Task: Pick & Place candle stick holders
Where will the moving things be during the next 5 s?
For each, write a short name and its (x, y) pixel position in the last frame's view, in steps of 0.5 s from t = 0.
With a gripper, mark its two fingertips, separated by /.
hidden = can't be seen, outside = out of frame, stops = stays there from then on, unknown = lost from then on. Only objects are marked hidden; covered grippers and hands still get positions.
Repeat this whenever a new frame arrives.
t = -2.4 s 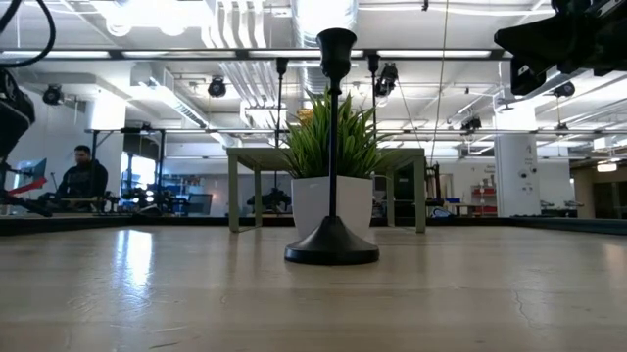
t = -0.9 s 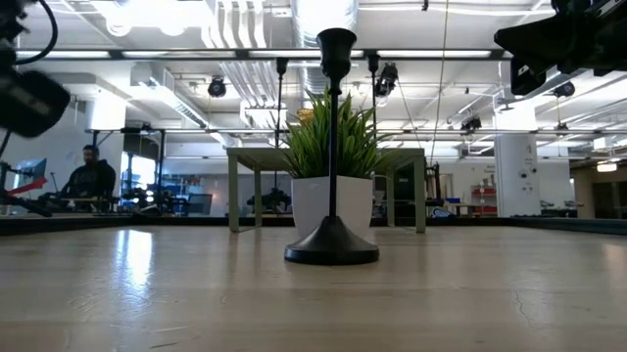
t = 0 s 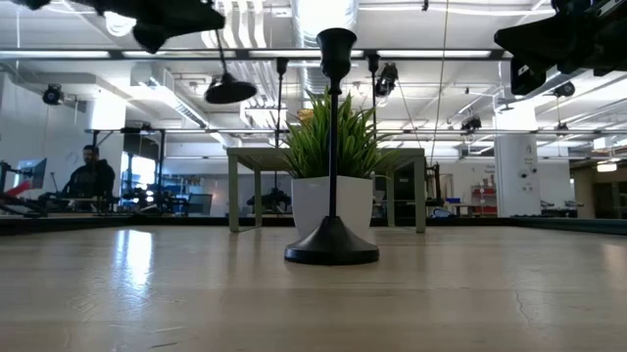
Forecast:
black candlestick holder: (220, 42) (256, 49) (265, 84) (265, 100) stops
robot's left gripper: (222, 22)/(222, 22) (261, 35)/(261, 35) (271, 75)/(271, 75) (270, 94)/(270, 94) (270, 100)/(270, 100) (271, 100)/(271, 100) (266, 104)/(268, 103) (266, 100)/(270, 97) (262, 100)/(272, 95) (238, 79)/(245, 65) (223, 60)/(223, 38)

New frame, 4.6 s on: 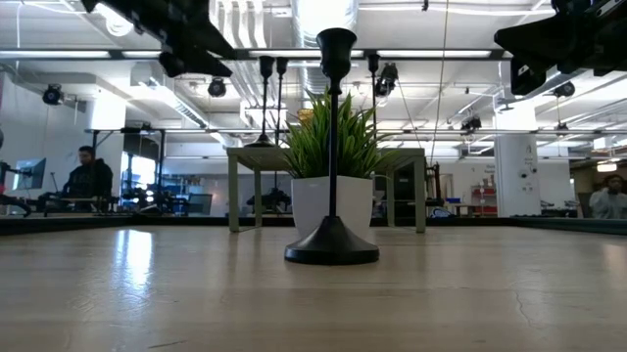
black candlestick holder: (333, 147) (333, 147) (333, 147) (333, 147) (333, 147) (333, 147) (333, 147) (333, 147) (333, 147) (346, 129) (375, 90)
robot's left gripper: (230, 75)/(235, 60) (224, 59)/(222, 35) (211, 61)/(201, 33) (200, 60)/(185, 35) (199, 102)/(198, 93) (192, 127)/(186, 126) (191, 131)/(184, 131) (191, 132)/(184, 132) (191, 132)/(184, 132) (190, 136)/(183, 136) (189, 142)/(181, 144)
robot's right gripper: (497, 37)/(497, 38) (497, 38)/(497, 38) (497, 30)/(497, 30) (489, 7)/(489, 7) (466, 37)/(466, 37) (449, 43)/(449, 43) (427, 92)/(427, 92) (405, 121)/(402, 127) (354, 118)/(352, 129) (325, 122)/(326, 131) (327, 116)/(328, 117)

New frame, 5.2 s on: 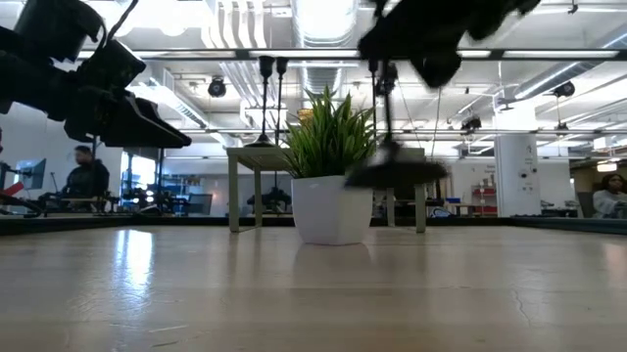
black candlestick holder: (386, 74) (394, 64) (402, 53) (409, 43) (400, 58) (392, 79) (386, 96) (381, 103) stops
robot's right gripper: (356, 64)/(356, 64) outside (420, 16)/(420, 17) (399, 33)/(399, 33) (396, 38)/(396, 39) (383, 69)/(383, 70) (371, 97)/(371, 97) (371, 99)/(371, 99) (370, 99)/(373, 102) (371, 99)/(377, 106) (397, 86)/(402, 94)

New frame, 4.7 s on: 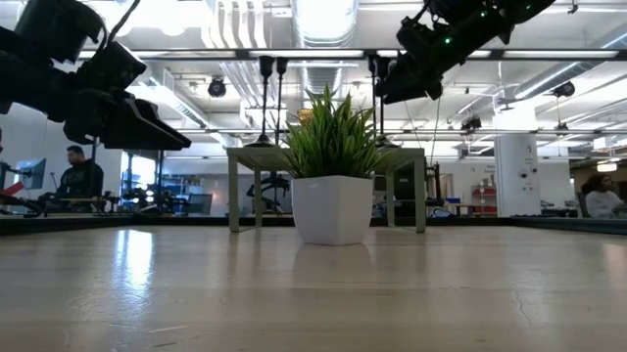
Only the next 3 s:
robot's right gripper: (375, 96)/(382, 103) (426, 81)/(430, 91) (440, 73)/(437, 81) (472, 91)/(472, 91) (484, 126)/(484, 126) (486, 119)/(486, 119) (488, 105)/(488, 105)

